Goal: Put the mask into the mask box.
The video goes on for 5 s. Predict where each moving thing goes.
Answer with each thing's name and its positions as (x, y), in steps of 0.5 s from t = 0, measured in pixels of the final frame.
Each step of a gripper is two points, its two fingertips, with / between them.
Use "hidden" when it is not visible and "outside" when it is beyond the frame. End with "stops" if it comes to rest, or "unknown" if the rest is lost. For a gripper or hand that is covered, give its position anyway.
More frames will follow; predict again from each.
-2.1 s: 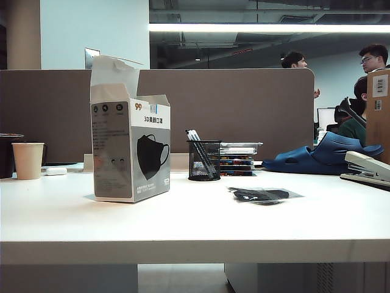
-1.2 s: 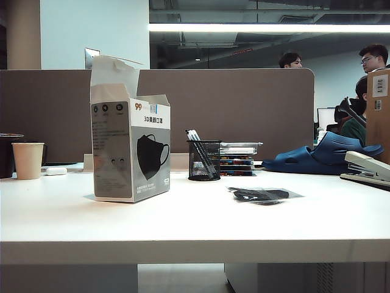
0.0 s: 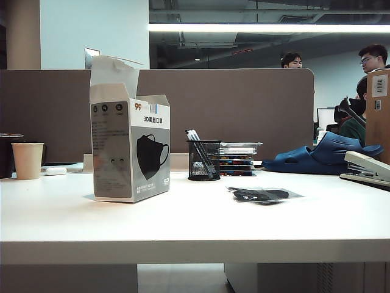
black mask in clear wrapper: (263, 195) (263, 195) (263, 195) (263, 195) (262, 195) (255, 193) (251, 193) (251, 194) (244, 194) (246, 187) (236, 158)
robot's left gripper: outside outside outside (2, 2)/outside (4, 9)/(12, 4) (5, 7)/(12, 2) (12, 17)/(20, 12) (12, 17)/(20, 12) (12, 17)/(20, 12) (12, 17)/(20, 12) (24, 9)/(32, 6)
robot's right gripper: outside outside (256, 66)/(294, 96) (244, 150)/(284, 160) (245, 183)/(287, 186) (252, 195)/(280, 196) (251, 193)/(274, 195) (241, 193)/(282, 195) (231, 197)/(272, 196) (244, 197)/(252, 197) (236, 178)/(241, 179)

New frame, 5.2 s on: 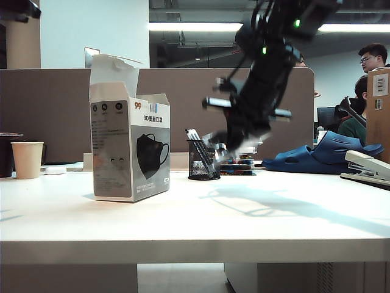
black mask in clear wrapper: (230, 144) (210, 108) (197, 90) (191, 84) (181, 60) (159, 57) (137, 66) (138, 87) hidden hidden hidden
grey and white mask box: (129, 137) (129, 137) (129, 137) (129, 137) (128, 137) (132, 137) (136, 137) (127, 134) (139, 129) (152, 121) (159, 113)
robot's left gripper: (28, 19)/(40, 15) (48, 30)/(64, 27) (86, 71)/(102, 71) (90, 64)/(107, 65) (112, 74)/(112, 74) (114, 74)/(115, 73) (118, 72)/(119, 72) (119, 65)/(119, 64) (117, 67)/(118, 67) (117, 66)/(118, 65) (115, 65)/(116, 65)
robot's right gripper: (228, 148)/(232, 148) (195, 97)/(199, 99) (187, 87)/(190, 89) (186, 87)/(189, 89) (174, 62)/(177, 65) (142, 47)/(146, 50) (128, 63)/(132, 65) (122, 98)/(126, 100) (125, 91)/(143, 104) (130, 73)/(149, 87) (129, 42)/(149, 59)

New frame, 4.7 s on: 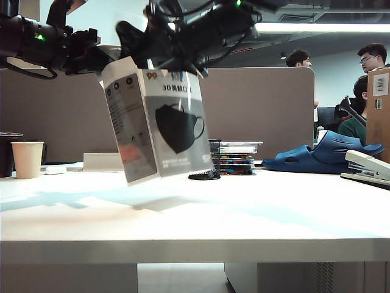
grey and white mask box: (155, 118) (163, 108) (162, 104) (167, 98) (166, 97) (169, 94) (161, 86) (163, 81) (117, 119) (130, 138) (137, 137)
robot's left gripper: (116, 66)/(117, 65) (115, 63)/(116, 63) (112, 62)/(113, 62) (106, 72)/(108, 72) (106, 66)/(107, 66) (116, 60)/(117, 60) (116, 41)/(117, 41) (117, 41)/(118, 41) (112, 50)/(113, 50) (102, 79)/(103, 79) (93, 80)/(116, 80)
robot's right gripper: (129, 62)/(148, 78) (135, 41)/(153, 58) (155, 52)/(158, 54) (157, 38)/(157, 39) (138, 14)/(158, 40) outside/(147, 31) outside/(139, 15) outside/(142, 7) outside/(154, 11) (162, 24)/(162, 25) (163, 23)/(163, 23)

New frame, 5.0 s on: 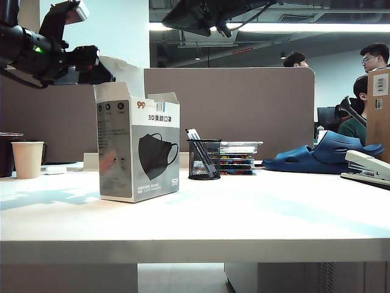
robot's left gripper: (93, 80)/(116, 80) (101, 52)/(121, 48) outside outside outside outside outside outside outside outside outside
robot's right gripper: (163, 23)/(163, 23) (178, 6)/(178, 6) outside outside outside outside outside outside outside outside outside

